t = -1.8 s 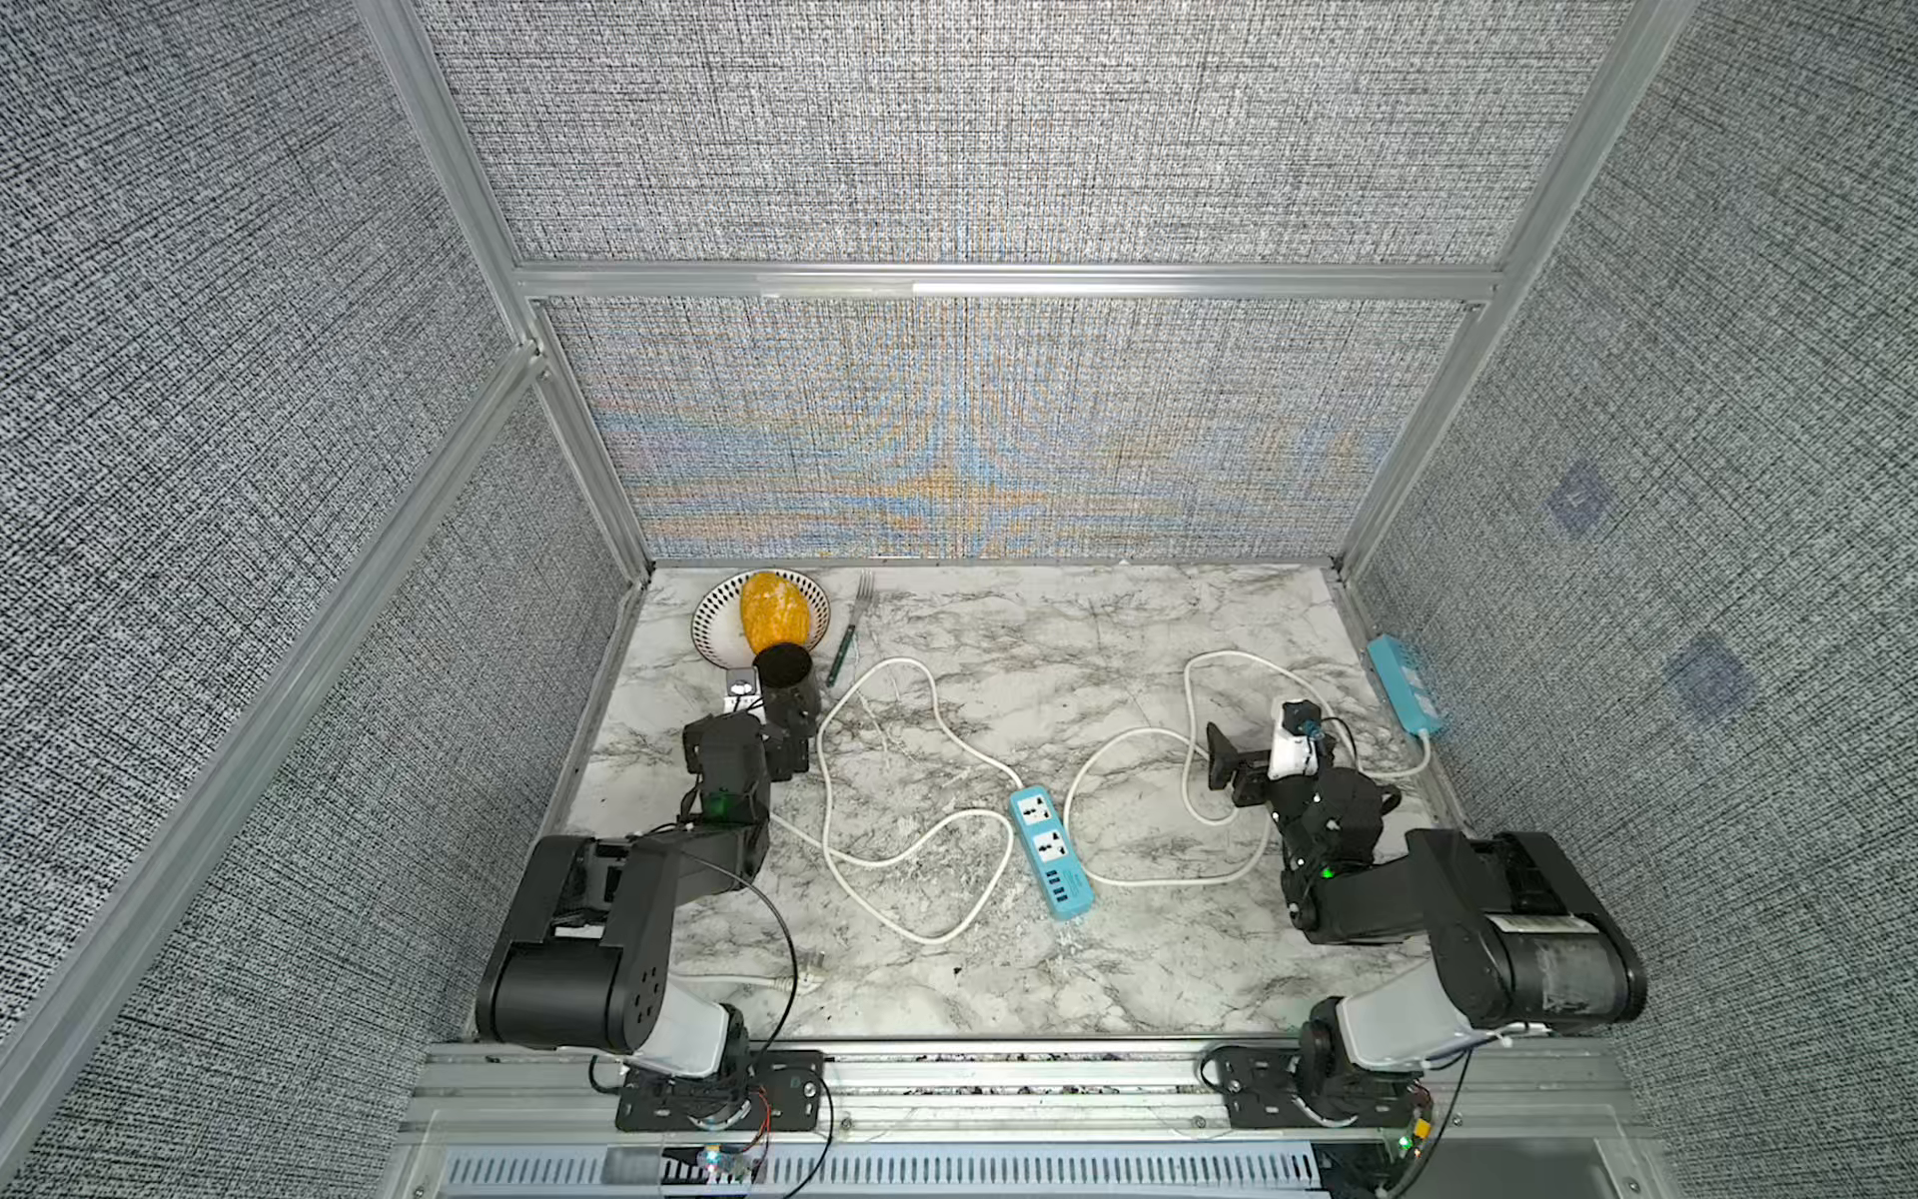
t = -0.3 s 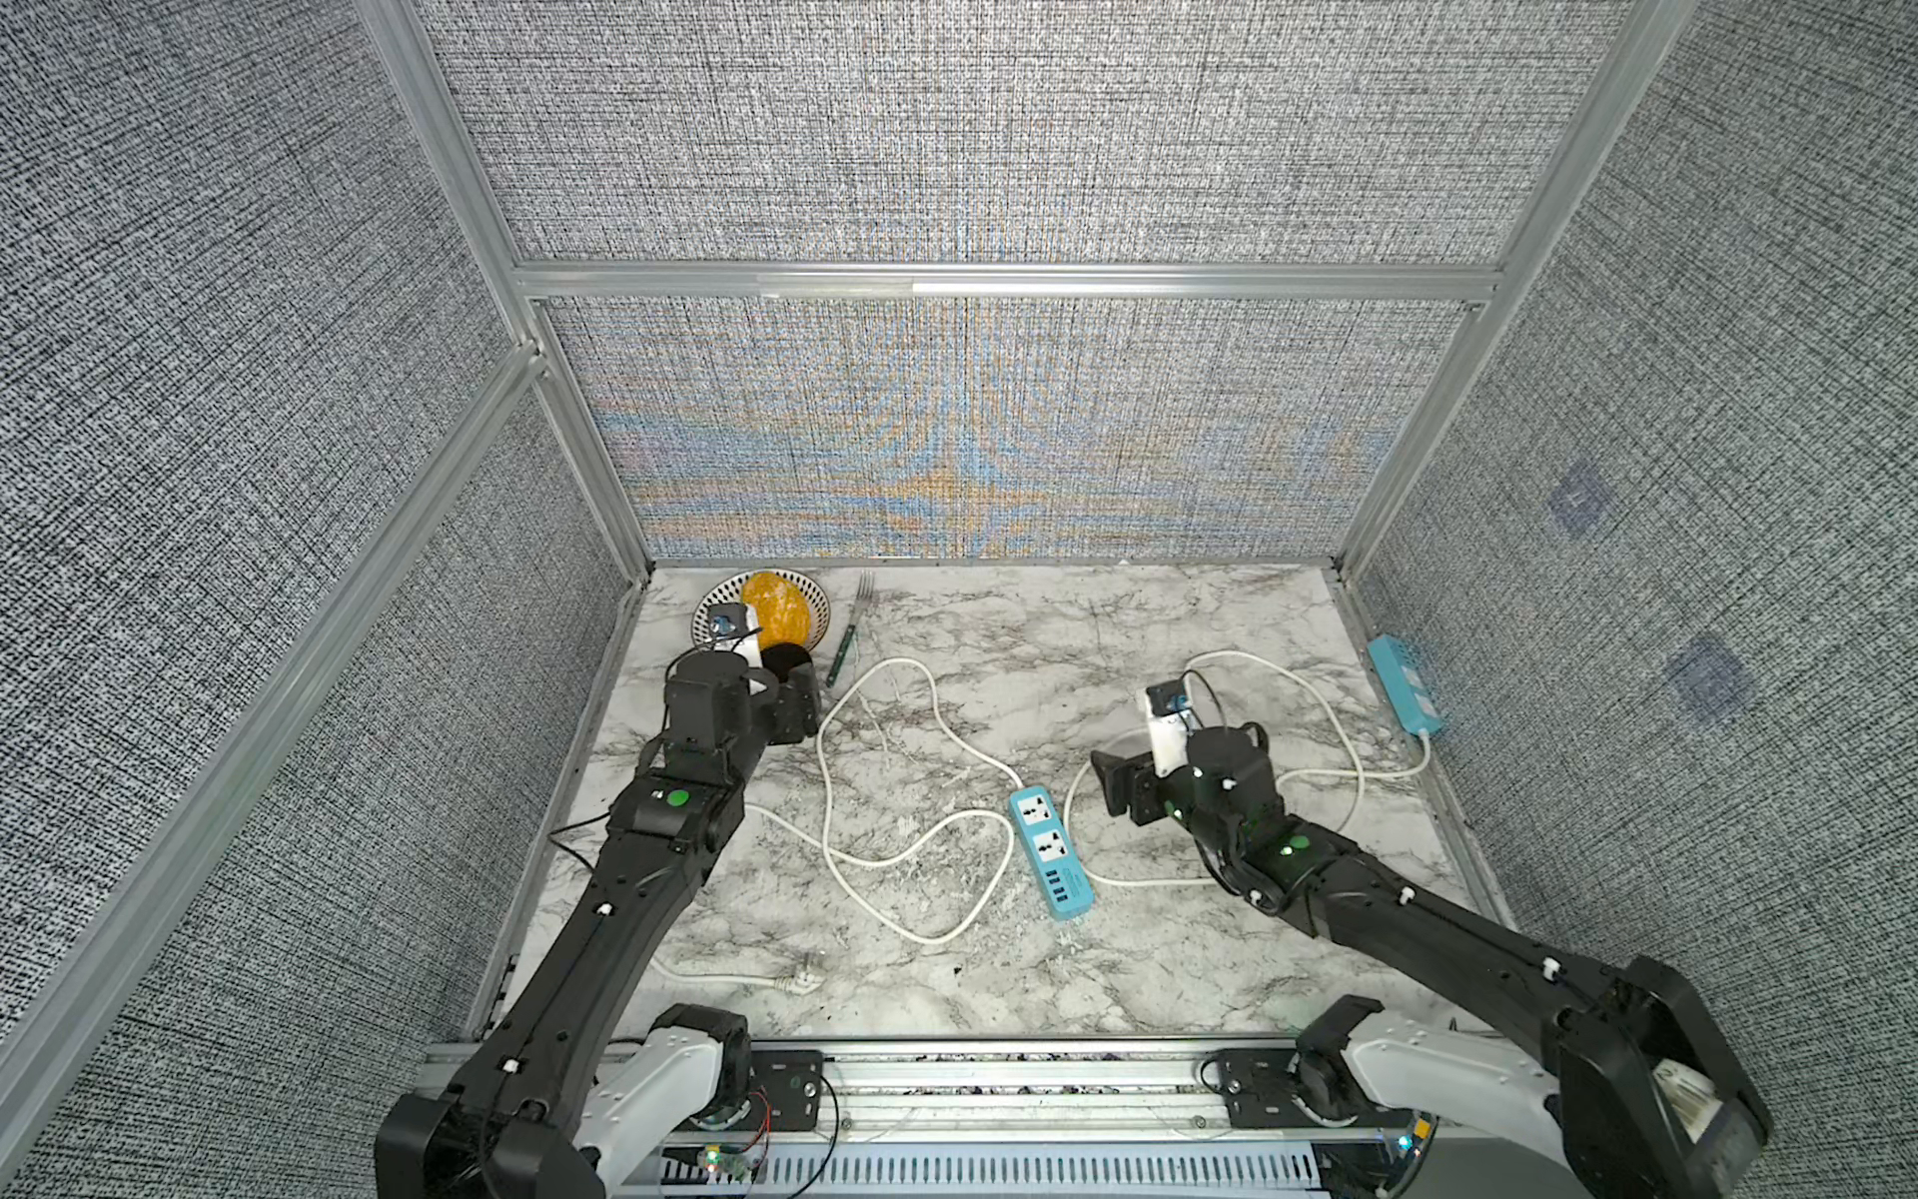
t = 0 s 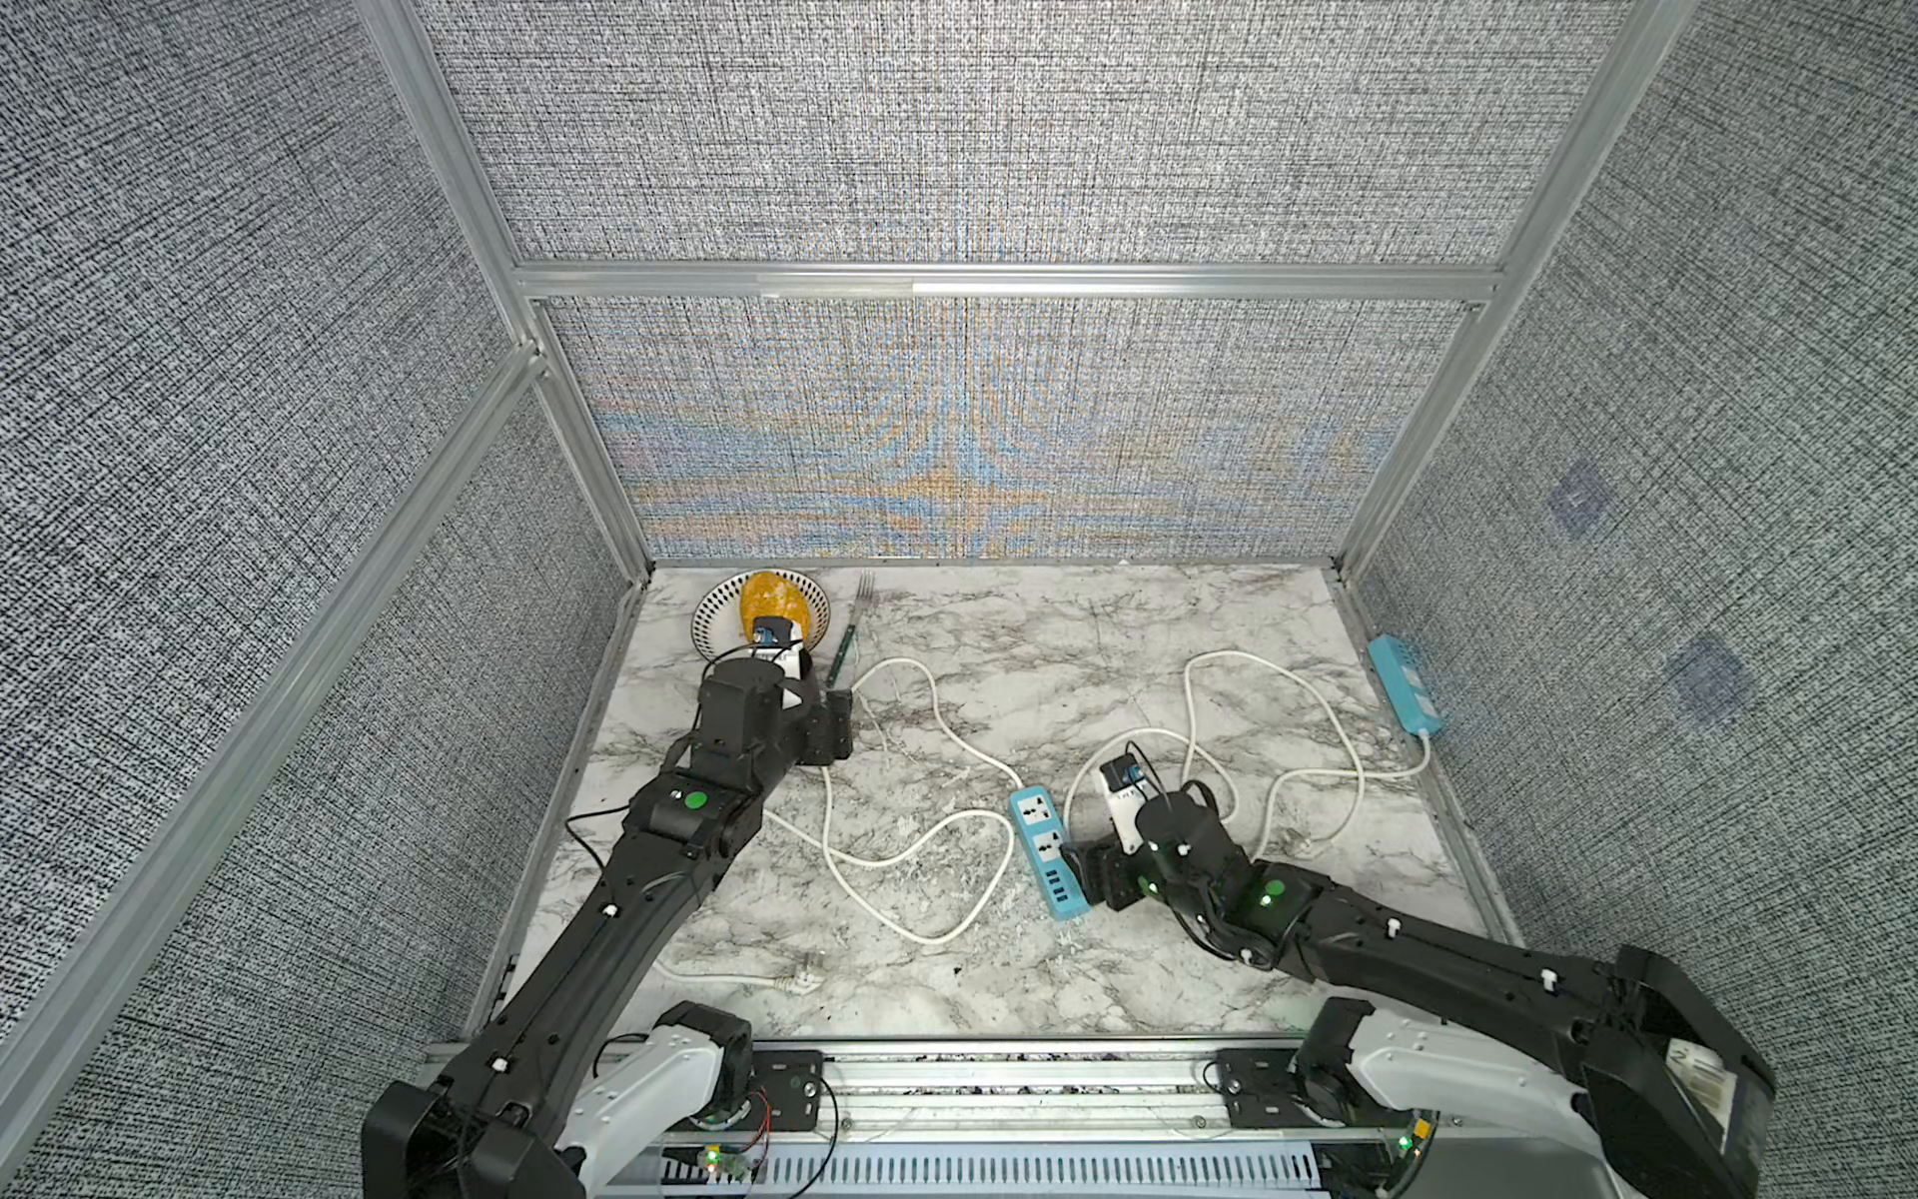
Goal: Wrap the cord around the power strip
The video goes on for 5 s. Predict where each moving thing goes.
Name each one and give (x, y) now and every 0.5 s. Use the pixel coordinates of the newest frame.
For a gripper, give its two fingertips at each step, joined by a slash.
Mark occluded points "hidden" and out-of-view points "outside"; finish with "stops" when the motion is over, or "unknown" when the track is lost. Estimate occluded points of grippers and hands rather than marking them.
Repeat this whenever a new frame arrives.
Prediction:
blue power strip: (1049, 851) (1049, 851) (1044, 854) (1043, 854) (1043, 854) (1043, 854) (1067, 807) (1088, 753) (1099, 713) (1103, 686) (1123, 639)
robot's left gripper: (779, 696)/(846, 697) (790, 703)/(856, 706) (788, 708)/(854, 713) (790, 696)/(858, 704) (792, 700)/(858, 710) (795, 699)/(861, 709) (817, 684)/(880, 702) (863, 665)/(918, 697) (896, 679)/(941, 720) (919, 661)/(963, 700) (933, 637)/(978, 674)
robot's right gripper: (1061, 850)/(1111, 826) (1041, 909)/(1087, 881) (1032, 925)/(1084, 897) (1031, 899)/(1089, 876) (1025, 891)/(1079, 873) (1032, 890)/(1068, 878) (1041, 877)/(1077, 859) (1077, 790)/(1110, 771) (1095, 750)/(1124, 730) (1098, 727)/(1124, 704) (1114, 687)/(1135, 664)

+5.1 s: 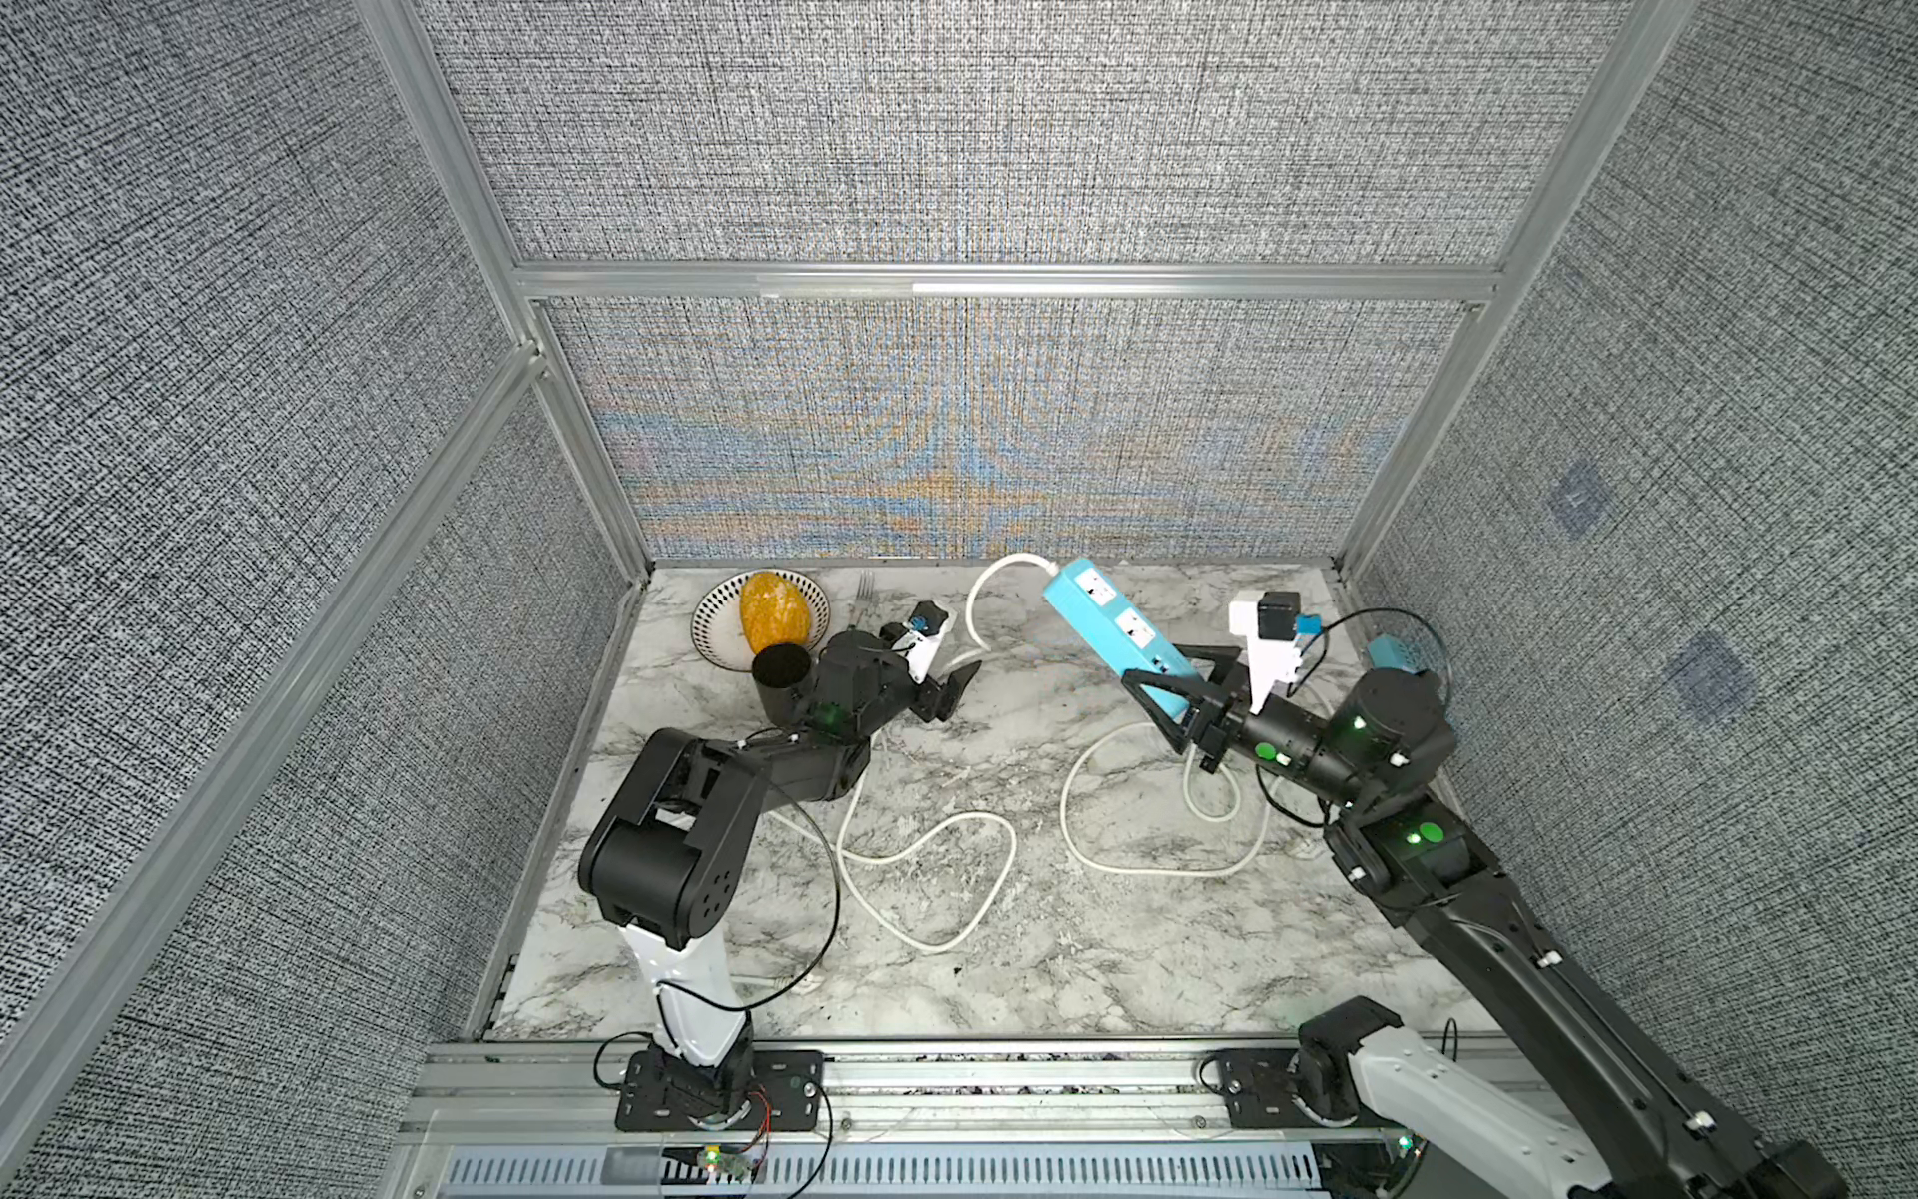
blue power strip: (1127, 629) (1154, 611) (1226, 555) (1234, 546) (1205, 564) (1175, 623) (1147, 695) (1110, 746) (1089, 774) (1092, 789) (1115, 776)
white power cord: (896, 797) (905, 788) (941, 761) (950, 778) (949, 789) (946, 794) (937, 797) (921, 796) (909, 792) (916, 783) (925, 772)
robot's left gripper: (933, 630)/(977, 665) (970, 648)/(972, 650) (1033, 664)/(1036, 668) (1084, 706)/(1085, 712) (1108, 720)/(1109, 727) (1126, 728)/(1125, 734) (1117, 704)/(1115, 710) (1133, 682)/(1131, 689) (1087, 633)/(1086, 640) (1078, 600)/(1078, 607) (1077, 577)/(1078, 583)
robot's right gripper: (1125, 674)/(1145, 651) (1151, 646)/(1170, 628) (1206, 583)/(1238, 583) (1225, 556)/(1267, 562) (1190, 594)/(1233, 591) (1159, 638)/(1198, 627) (1128, 709)/(1160, 686) (1100, 774)/(1123, 739) (1095, 809)/(1112, 766) (1091, 833)/(1100, 784) (1114, 824)/(1126, 773)

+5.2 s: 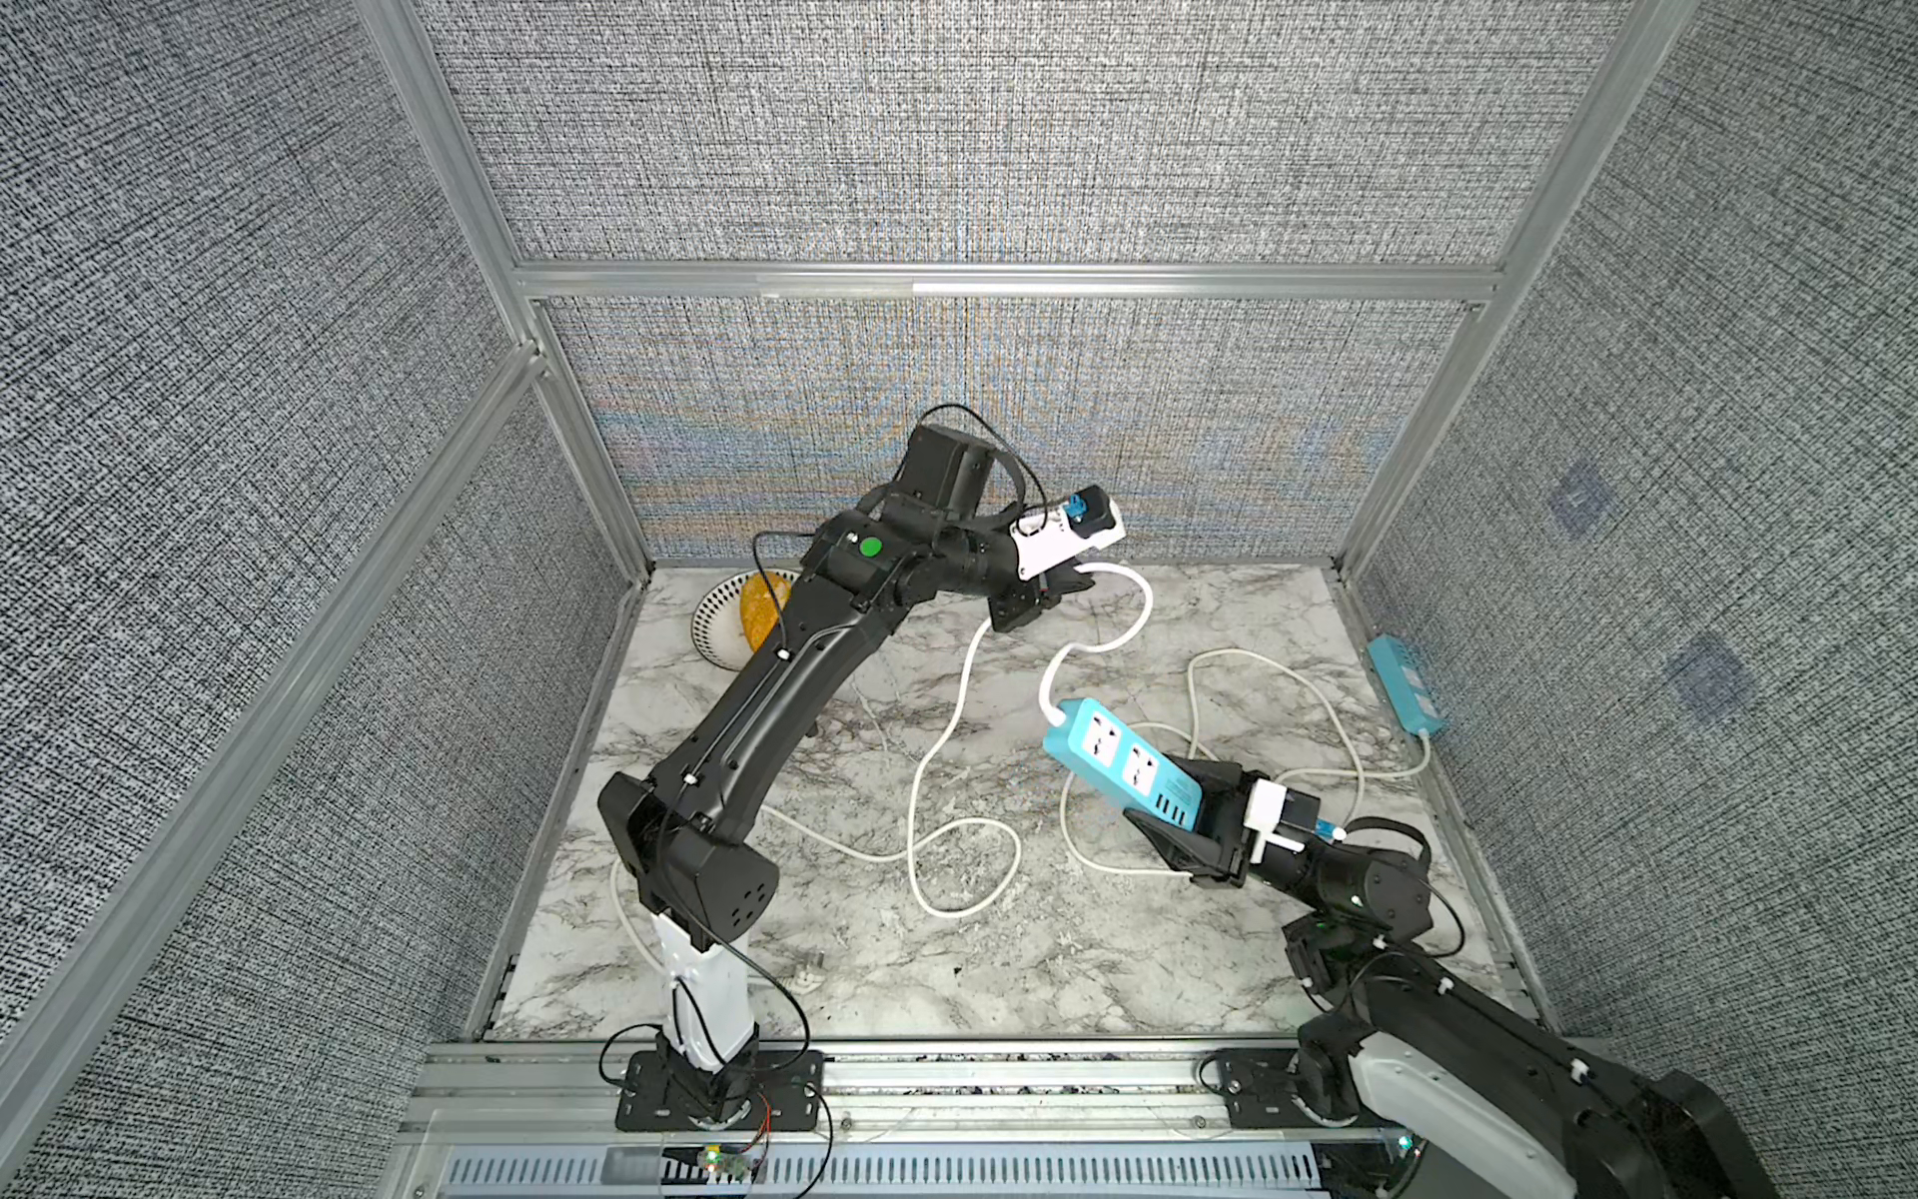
blue power strip: (1130, 764) (1175, 713) (1231, 644) (1277, 582) (1250, 588) (1230, 592) (1243, 588) (1259, 586) hidden hidden (1080, 780)
white power cord: (929, 767) (935, 770) (950, 773) (962, 776) (954, 778) (947, 783) (949, 799) (955, 805) (946, 800) (934, 797) (930, 795)
robot's left gripper: (1088, 577)/(1089, 583) (1104, 598)/(1106, 603) (1114, 624)/(1116, 629) (1135, 682)/(1136, 687) (1092, 673)/(1093, 679) (1104, 689)/(1105, 695) (1137, 745)/(1138, 751) (1165, 776)/(1165, 782) (1148, 753)/(1147, 759) (1112, 706)/(1111, 712) (1090, 648)/(1090, 654)
robot's right gripper: (1128, 807)/(1145, 757) (1167, 752)/(1196, 713) (1205, 679)/(1247, 661) (1240, 604)/(1290, 604) (1229, 623)/(1278, 621) (1204, 629)/(1249, 622) (1230, 629)/(1274, 626) (1241, 621)/(1283, 623) (1174, 650)/(1214, 634) (1107, 750)/(1131, 715) (1082, 822)/(1093, 777)

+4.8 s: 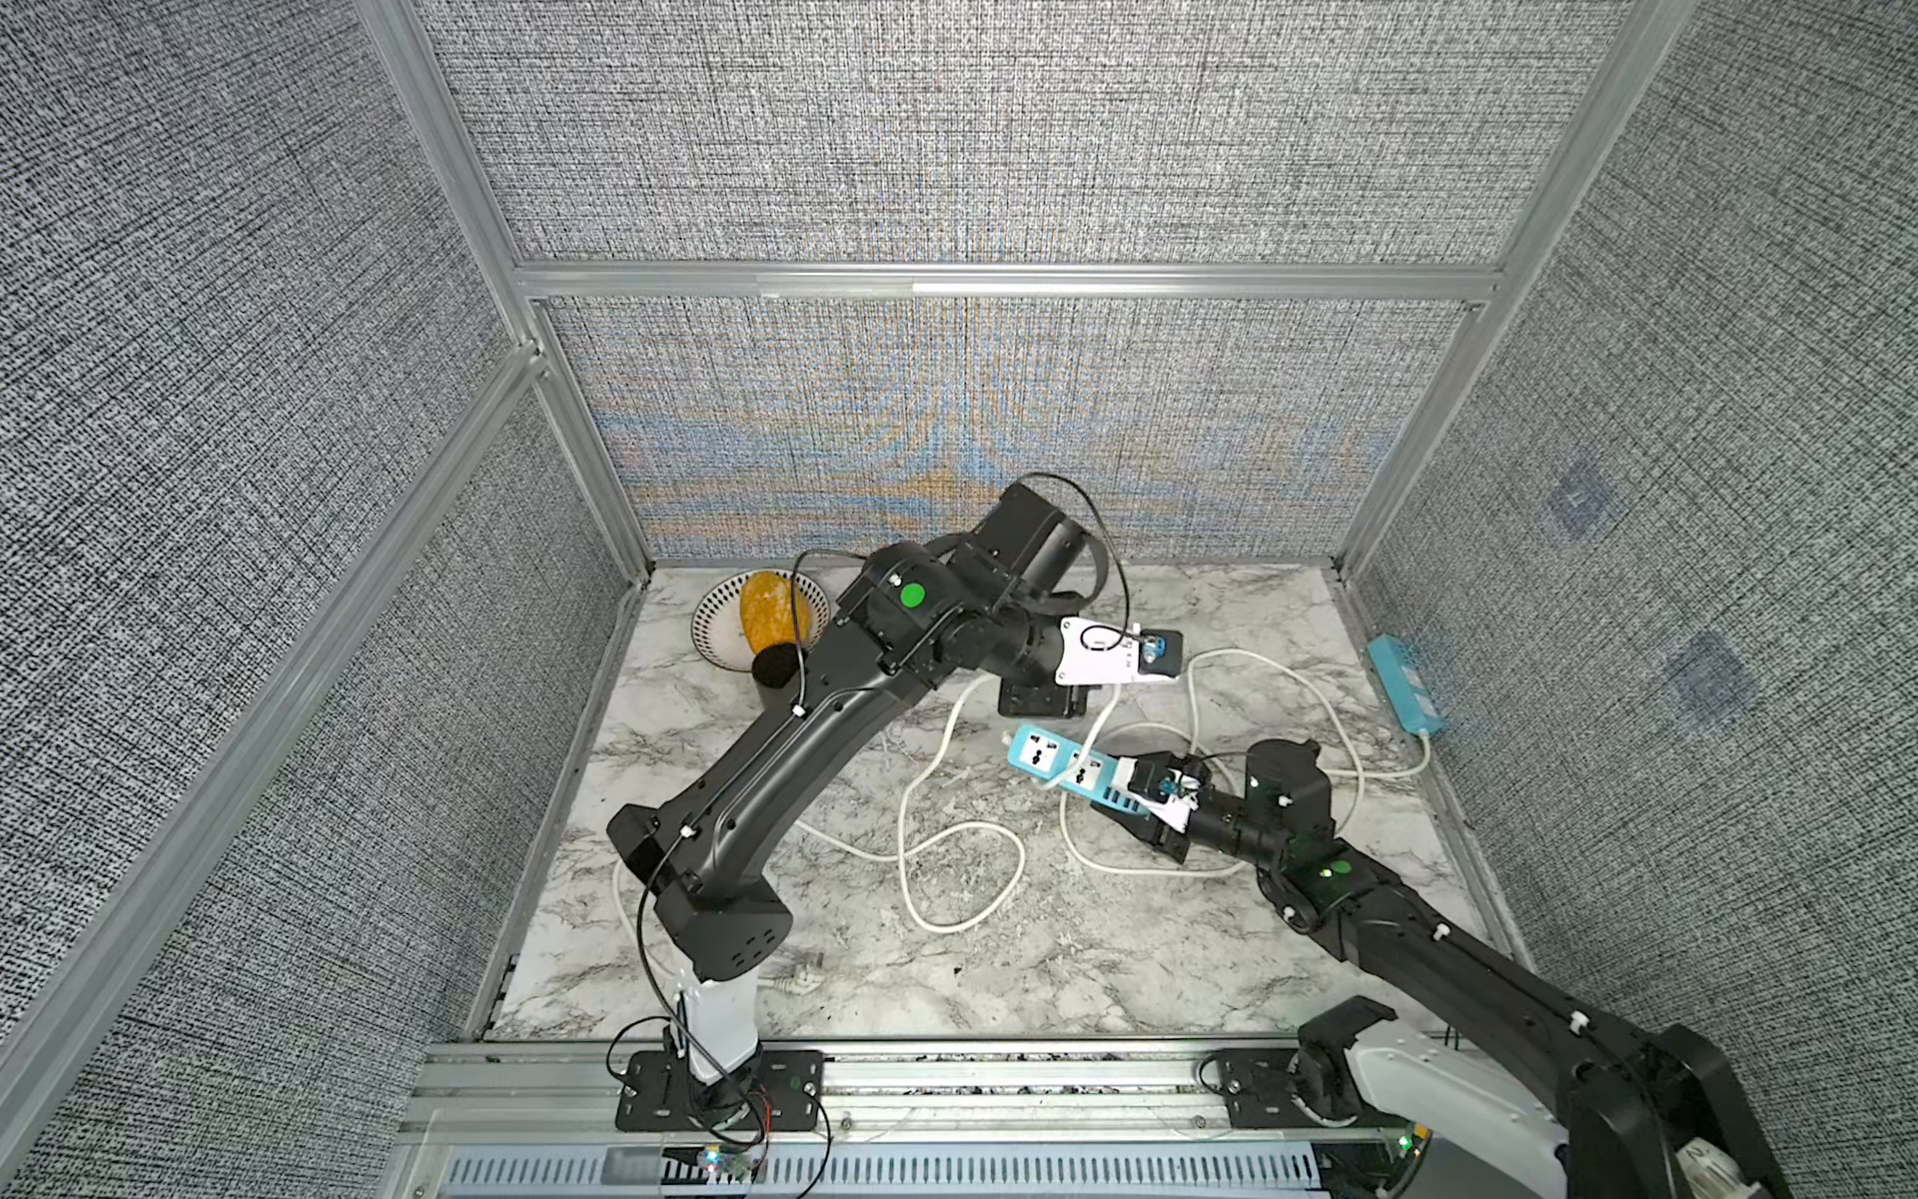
blue power strip: (1079, 770) (1082, 794) (1151, 734) (1224, 657) (1240, 599) (1229, 575) (1224, 585) (1208, 578) (1187, 582) (1163, 632) (1152, 659)
white power cord: (929, 797) (932, 791) (950, 776) (971, 772) (978, 769) (977, 770) (970, 785) (949, 764) (944, 728) stops
robot's left gripper: (1095, 676)/(1095, 683) (1096, 638)/(1096, 644) (1098, 630)/(1099, 635) (1136, 643)/(1137, 648) (1148, 665)/(1149, 672) (1137, 707)/(1139, 714) (1073, 755)/(1076, 761) (1023, 704)/(1026, 710) (1070, 636)/(1071, 644) (1096, 632)/(1095, 640) (1094, 618)/(1093, 626)
robot's right gripper: (1090, 805)/(1105, 763) (1086, 831)/(1096, 783) (1145, 775)/(1168, 737) (1198, 699)/(1232, 673) (1215, 620)/(1264, 603) (1213, 605)/(1261, 590) (1216, 617)/(1258, 604) (1197, 618)/(1236, 600) (1179, 627)/(1217, 606) (1163, 672)/(1199, 648) (1158, 697)/(1192, 670)

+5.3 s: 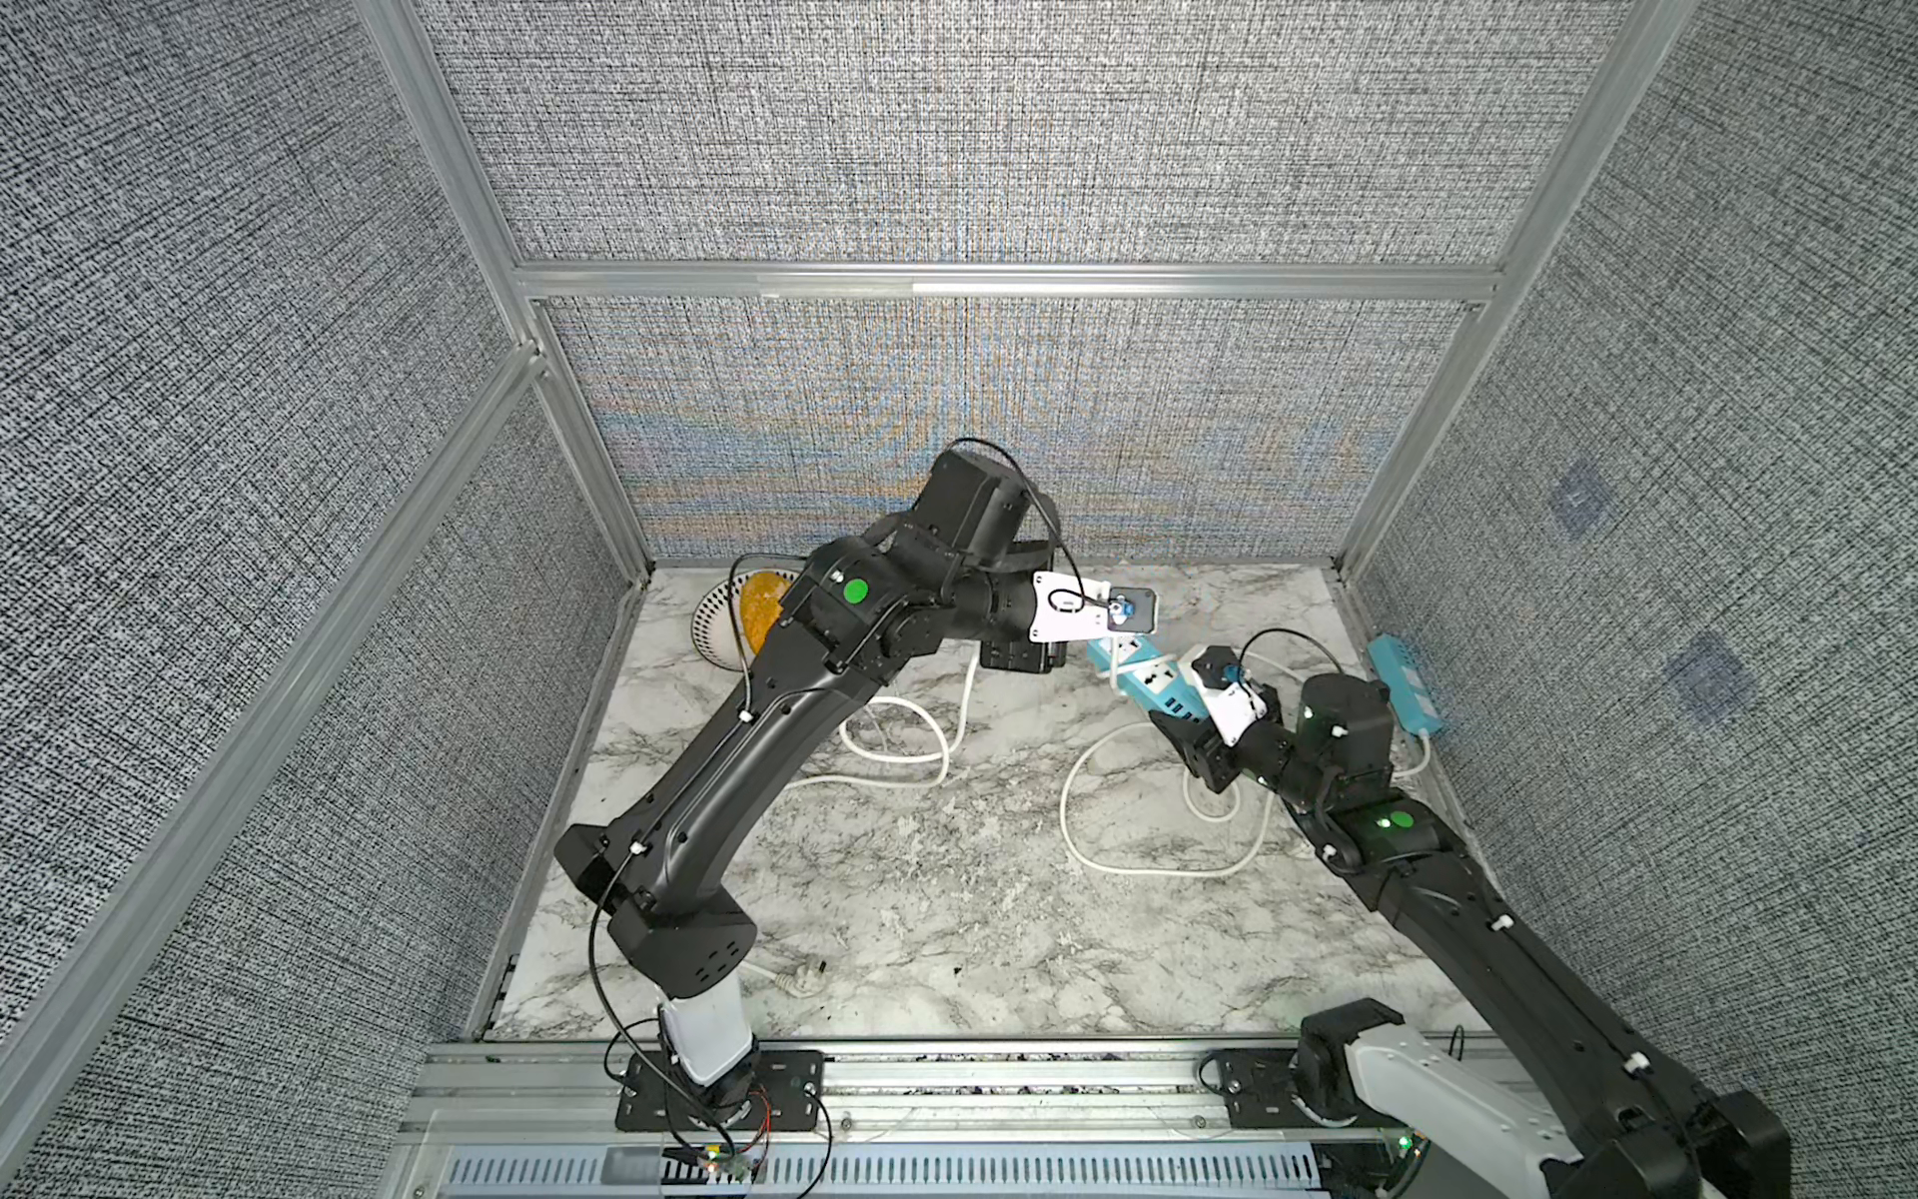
blue power strip: (1145, 674) (1123, 707) (1100, 743) (1097, 765) (1103, 764) (1120, 750) (1132, 753) (1148, 751) (1184, 730) (1230, 707) (1263, 690)
white power cord: (941, 728) (944, 736) (947, 746) (956, 755) (972, 764) (988, 761) (1000, 758) (1013, 755) (1030, 752) (1052, 749) (1066, 746)
robot's left gripper: (1087, 610)/(1087, 617) (1094, 617)/(1093, 625) (1099, 626)/(1098, 633) (1095, 634)/(1095, 641) (1110, 659)/(1110, 665) (1106, 662)/(1108, 683) (1128, 657)/(1130, 677) (1124, 696)/(1125, 711) (1119, 728)/(1122, 741) (1118, 760)/(1121, 772) (1113, 746)/(1119, 757)
robot's right gripper: (1150, 713)/(1181, 684) (1129, 739)/(1154, 706) (1107, 780)/(1124, 742) (1107, 809)/(1119, 765) (1108, 806)/(1121, 760) (1122, 790)/(1136, 743) (1128, 799)/(1142, 750) (1147, 792)/(1167, 746) (1179, 771)/(1208, 730) (1214, 742)/(1252, 713) (1240, 726)/(1283, 703)

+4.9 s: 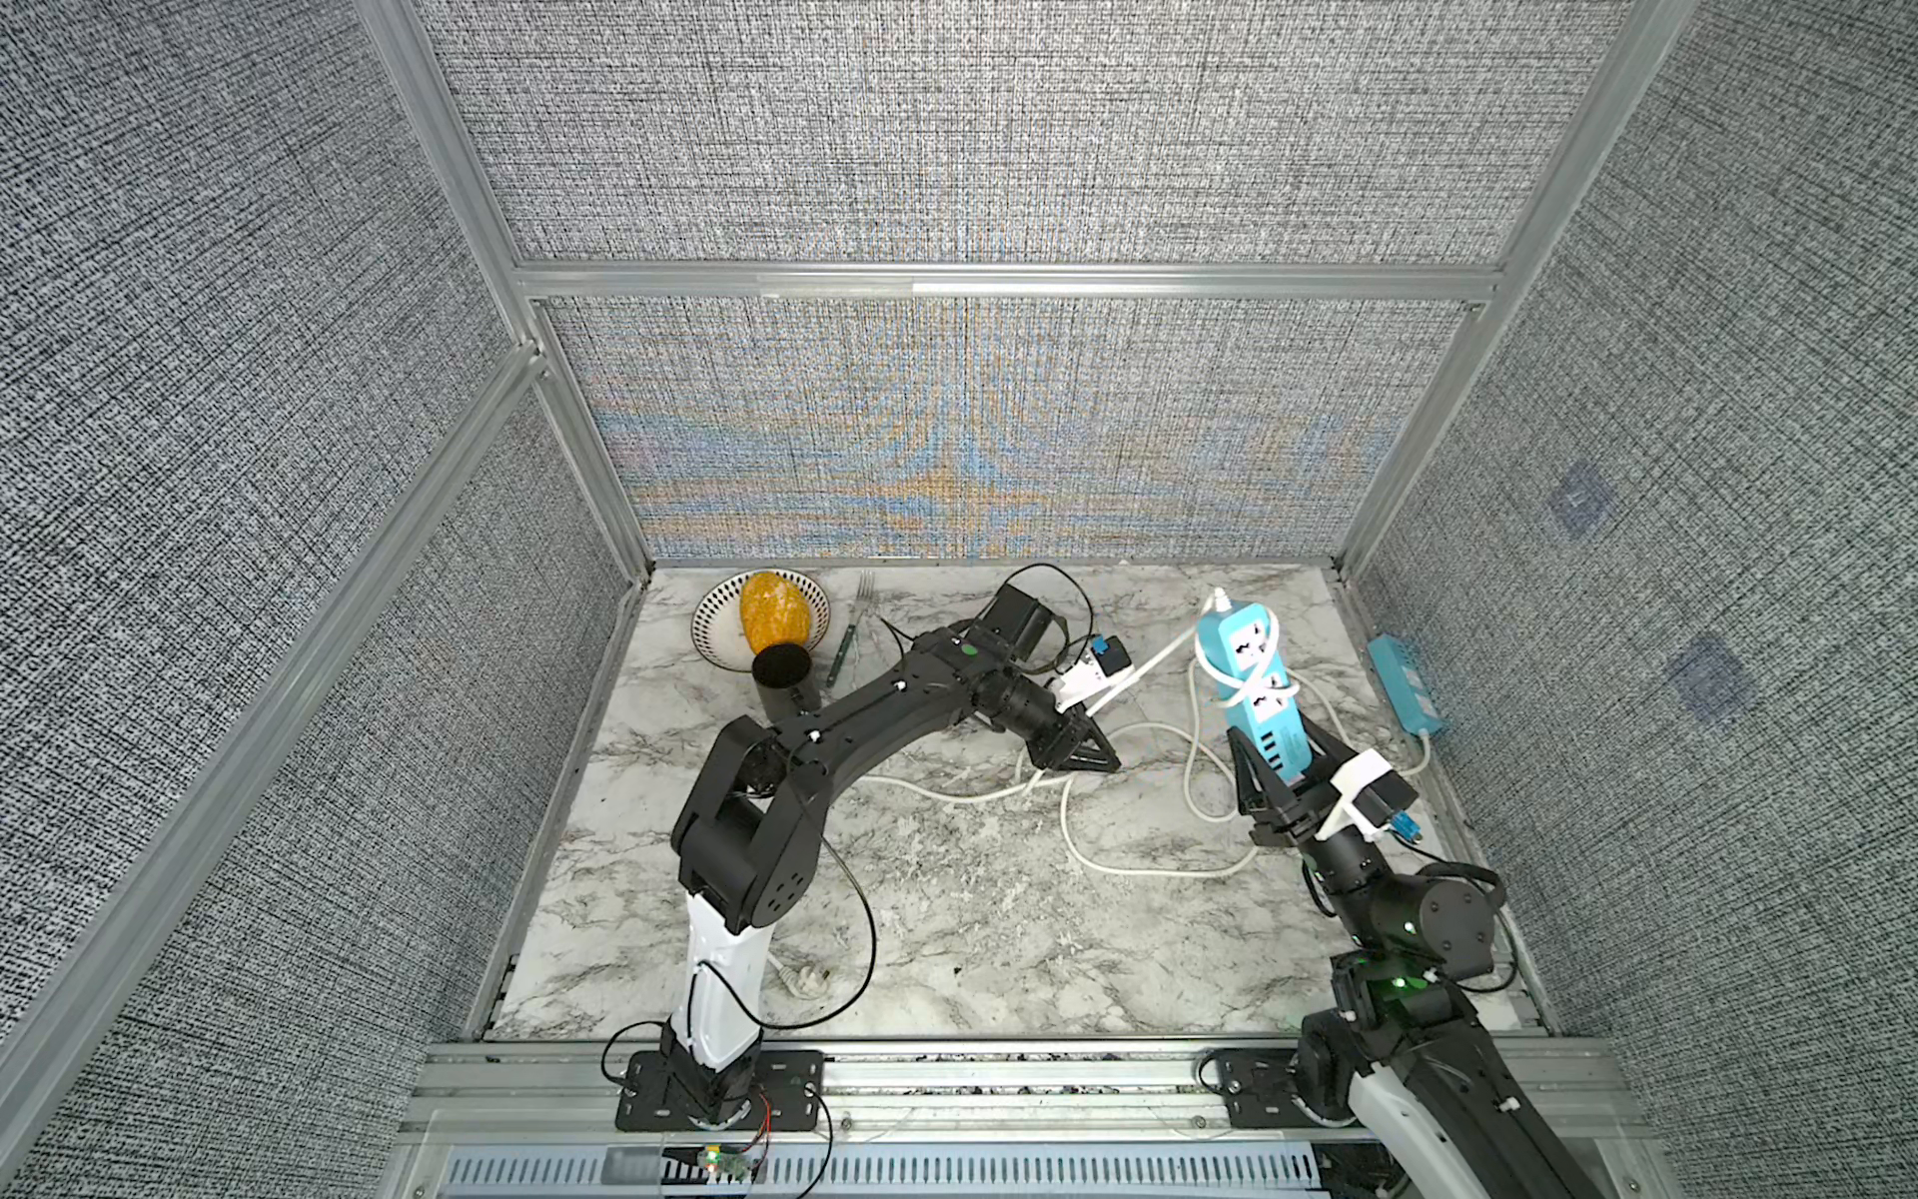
blue power strip: (1259, 692) (1279, 680) (1283, 650) (1274, 620) (1224, 633) (1152, 686) (1123, 746) (1118, 764) (1125, 768) stops
white power cord: (1064, 746) (1074, 744) (1076, 740) (1073, 731) (1045, 712) (1019, 728) (1018, 744) (1016, 749) (1021, 751) stops
robot's left gripper: (1111, 757)/(1116, 767) (1114, 759)/(1118, 765) (1106, 764)/(1109, 768) (1121, 753)/(1123, 758) (1108, 690)/(1109, 695) (1099, 663)/(1098, 669) (1099, 638)/(1097, 643) (1085, 629)/(1083, 634) (1115, 646)/(1113, 651) (1117, 651)/(1116, 656) (1125, 653)/(1124, 674)
robot's right gripper: (1235, 727)/(1277, 703) (1252, 718)/(1298, 700) (1258, 683)/(1306, 672) (1251, 651)/(1299, 646) (1209, 671)/(1252, 656) (1149, 726)/(1180, 697) (1119, 780)/(1138, 742) (1120, 803)/(1135, 761) (1118, 817)/(1129, 769) (1132, 809)/(1146, 759) (1138, 804)/(1152, 752)

